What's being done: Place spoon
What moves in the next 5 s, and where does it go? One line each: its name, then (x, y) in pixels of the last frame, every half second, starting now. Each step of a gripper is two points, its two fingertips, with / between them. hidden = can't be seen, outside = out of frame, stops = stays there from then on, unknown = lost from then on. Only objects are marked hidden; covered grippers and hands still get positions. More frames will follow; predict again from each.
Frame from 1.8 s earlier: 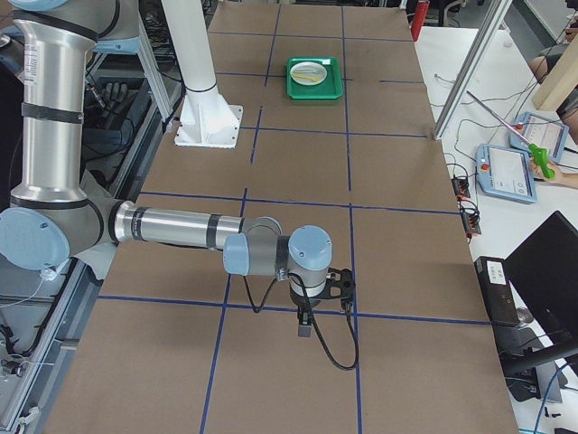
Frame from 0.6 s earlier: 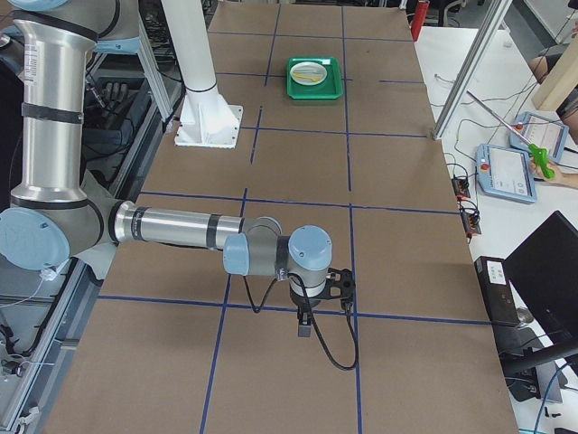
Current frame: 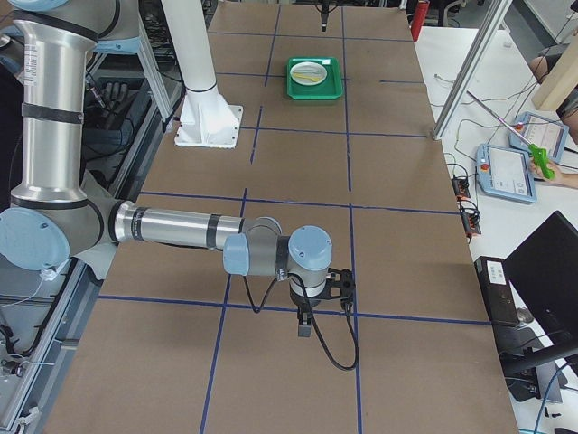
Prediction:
yellow plastic spoon: (306, 77) (306, 77) (306, 77) (306, 77) (306, 77) (306, 77) (307, 77) (307, 77) (310, 69) (314, 61) (315, 63)
robot's left gripper: (322, 27)/(321, 35) (315, 49)/(315, 58) (310, 65)/(310, 73) (306, 72)/(306, 80) (305, 76)/(305, 84) (305, 78)/(305, 85) (305, 78)/(305, 84) (305, 80)/(305, 82) (306, 78)/(305, 80) (310, 65)/(310, 66) (315, 62)/(315, 64)

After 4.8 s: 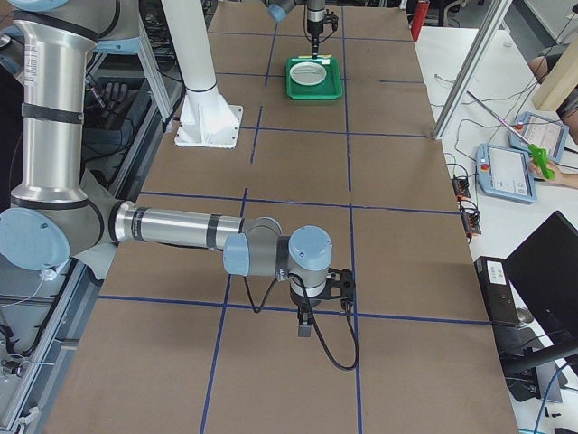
yellow plastic spoon: (315, 57) (315, 69) (314, 82) (313, 86) (312, 90) stops
robot's left gripper: (312, 60)/(313, 62) (316, 71)/(316, 73) (310, 85)/(311, 87) (309, 91)/(309, 93) (308, 86)/(309, 92) (317, 59)/(320, 68) (322, 34)/(324, 41) (329, 12)/(329, 20) outside outside outside

